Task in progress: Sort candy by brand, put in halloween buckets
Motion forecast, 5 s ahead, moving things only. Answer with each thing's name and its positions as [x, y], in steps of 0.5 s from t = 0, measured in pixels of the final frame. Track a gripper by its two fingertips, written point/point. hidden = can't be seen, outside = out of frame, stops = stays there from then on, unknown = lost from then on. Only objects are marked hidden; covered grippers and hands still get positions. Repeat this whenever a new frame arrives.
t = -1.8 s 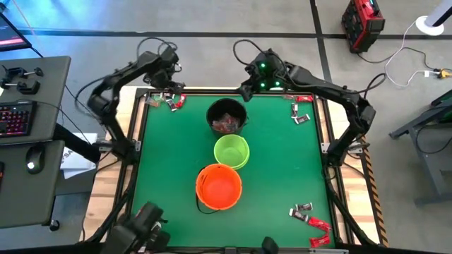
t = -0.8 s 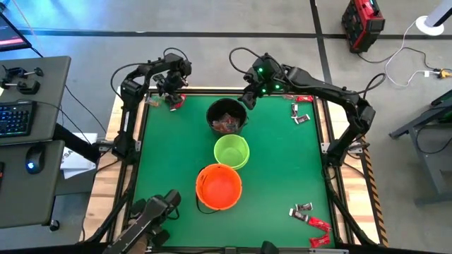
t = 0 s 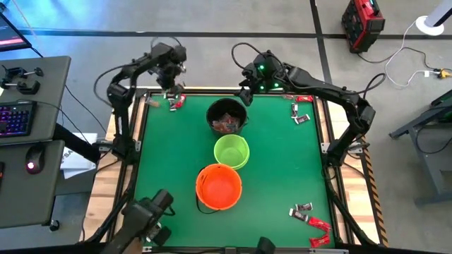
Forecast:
clear-wrapped candy: [167, 92] [204, 90] [223, 107] [225, 118] stops
clear-wrapped candy: hidden [138, 231] [138, 231] [138, 231] [138, 231] [138, 231] [138, 231] [138, 231] [144, 226] [177, 190] [211, 128]
robot's left gripper: [164, 91]/[164, 91] [202, 91]/[202, 91] [221, 107]/[222, 109] [198, 122]/[203, 128] [162, 168]/[168, 177] [144, 200]/[147, 211] [135, 223]/[136, 235] [135, 227]/[139, 238] [137, 231]/[137, 232] [173, 196]/[173, 196] [213, 119]/[214, 119]
robot's right gripper: [234, 93]/[239, 85] [234, 86]/[240, 79] [237, 81]/[243, 75] [237, 81]/[244, 75] [235, 90]/[239, 83] [226, 130]/[229, 122] [247, 140]/[254, 130] [252, 142]/[258, 131] [253, 144]/[258, 133] [256, 141]/[262, 129] [265, 123]/[274, 115]

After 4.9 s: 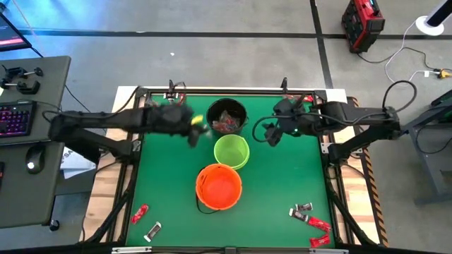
clear-wrapped candy: [208, 131] [225, 116] [224, 119] stops
clear-wrapped reddish candy: [288, 97] [288, 97] hidden hidden [288, 97] [288, 97] [288, 97] [266, 98] [233, 105] [230, 115] [227, 121]
robot's left gripper: [207, 130]/[207, 130] [222, 108]/[226, 112] [200, 98]/[208, 103] [204, 80]/[212, 83] [189, 59]/[196, 61] [186, 57]/[194, 60] [186, 56]/[194, 58] [186, 57]/[194, 59] [184, 56]/[192, 58] [178, 68]/[187, 70] [159, 96]/[168, 99]
robot's right gripper: [263, 125]/[272, 116] [271, 122]/[282, 114] [278, 102]/[290, 96] [282, 92]/[293, 93] [281, 95]/[291, 96] [281, 96]/[291, 95] [287, 99]/[289, 98] [264, 89]/[264, 89] [232, 108]/[232, 107] [231, 104]/[235, 97] [235, 87]/[240, 80]

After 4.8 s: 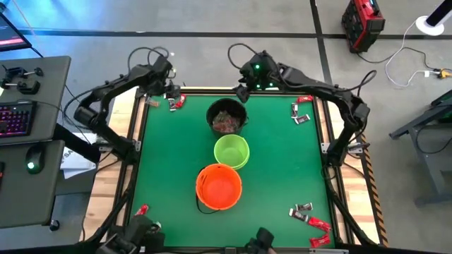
clear-wrapped orange candy: [153, 103] [153, 103] [153, 103] [157, 96] [178, 93] [210, 102] [220, 116] [224, 121] stops
robot's left gripper: [160, 93]/[169, 94] [156, 96]/[162, 101] [153, 101]/[158, 107] [158, 106]/[158, 106] [172, 81]/[172, 81] [220, 104]/[220, 105] [209, 115]/[214, 121] [182, 140]/[186, 149] [154, 181]/[159, 191] [153, 222]/[160, 231] [153, 224]/[160, 234]
robot's right gripper: [233, 89]/[239, 82] [235, 87]/[240, 80] [237, 91]/[242, 84] [237, 91]/[242, 84] [239, 89]/[244, 81] [242, 86]/[246, 78] [248, 85]/[252, 78] [253, 98]/[260, 92] [251, 125]/[257, 116] [260, 167]/[261, 154] [261, 173]/[264, 160]

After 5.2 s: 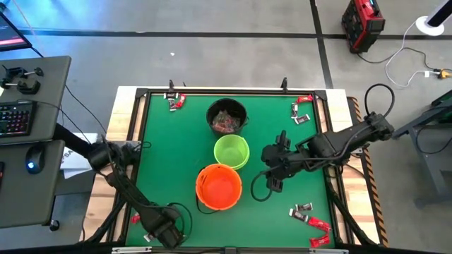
brown Hershey's mini bar: [153, 231] [154, 227] [182, 182] [215, 142] [229, 149] [238, 155] stops
brown Hershey's mini bar: [304, 207] [304, 207] [304, 207] [304, 207] [304, 207] [304, 207] [304, 207] hidden [304, 207] [304, 207] [270, 176]
robot's left gripper: [153, 225]/[160, 234] [160, 231]/[161, 232] [185, 189]/[185, 189] [224, 134]/[224, 134] [234, 147]/[234, 149] [223, 148]/[226, 156] [205, 136]/[209, 144] [204, 133]/[208, 141] [201, 133]/[206, 141] [201, 126]/[203, 132] [170, 104]/[165, 112]
robot's right gripper: [261, 172]/[264, 159] [260, 172]/[264, 159] [258, 168]/[262, 155] [246, 155]/[253, 144] [246, 145]/[255, 136] [264, 160]/[271, 151] [305, 209]/[311, 200] [310, 209]/[311, 198] [310, 212]/[309, 202] [309, 207]/[310, 203] [289, 189]/[289, 188]

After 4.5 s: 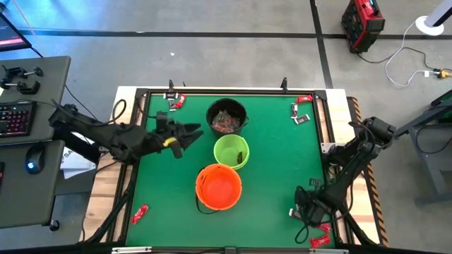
brown Hershey's mini bar: [304, 207] [270, 176] [237, 146] [235, 153] [232, 159] [230, 163] stops
brown Hershey's mini bar: [299, 215] [299, 215] [299, 215] [299, 215] [299, 215] [299, 215] [299, 215] [298, 216] [279, 206] [249, 175] [231, 149]
robot's left gripper: [201, 126]/[203, 132] [170, 104]/[165, 112] [184, 118]/[184, 125] [185, 118]/[184, 125] [186, 121]/[187, 129] [193, 123]/[196, 131] [198, 126]/[202, 134] [199, 127]/[203, 135] [193, 123]/[196, 132] [174, 111]/[177, 121] [180, 127]/[182, 138]
robot's right gripper: [309, 207]/[310, 203] [289, 189]/[289, 188] [246, 147]/[246, 147] [234, 156]/[236, 150] [257, 176]/[259, 164] [298, 228]/[300, 216] [303, 223]/[305, 212] [305, 218]/[306, 215] [303, 219]/[303, 219] [248, 169]/[248, 169] [235, 154]/[236, 153]

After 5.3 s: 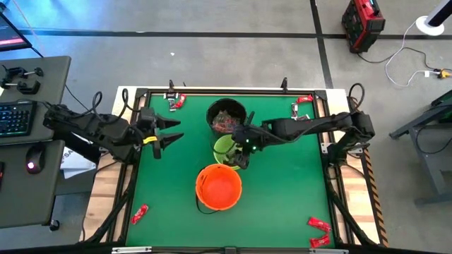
brown Hershey's mini bar: [172, 104] [172, 104] [172, 104] [172, 104] [172, 104] [172, 98] [190, 108] [219, 139] [227, 149] [232, 155] [232, 155]
robot's left gripper: [181, 122]/[184, 133] [181, 90]/[190, 93] [169, 95]/[178, 96] [167, 99]/[175, 100] [166, 108]/[174, 108] [171, 102]/[172, 102] [191, 106]/[191, 106] [225, 144]/[225, 146] [225, 144]/[226, 153] [204, 109]/[208, 117] [202, 97]/[206, 104]
robot's right gripper: [233, 155]/[237, 147] [245, 105]/[249, 93] [258, 92]/[264, 83] [257, 92]/[262, 83] [257, 92]/[262, 83] [257, 94]/[262, 86] [259, 90]/[265, 81] [260, 89]/[265, 79] [262, 91]/[267, 81] [279, 111]/[287, 106] [288, 106]/[298, 107]

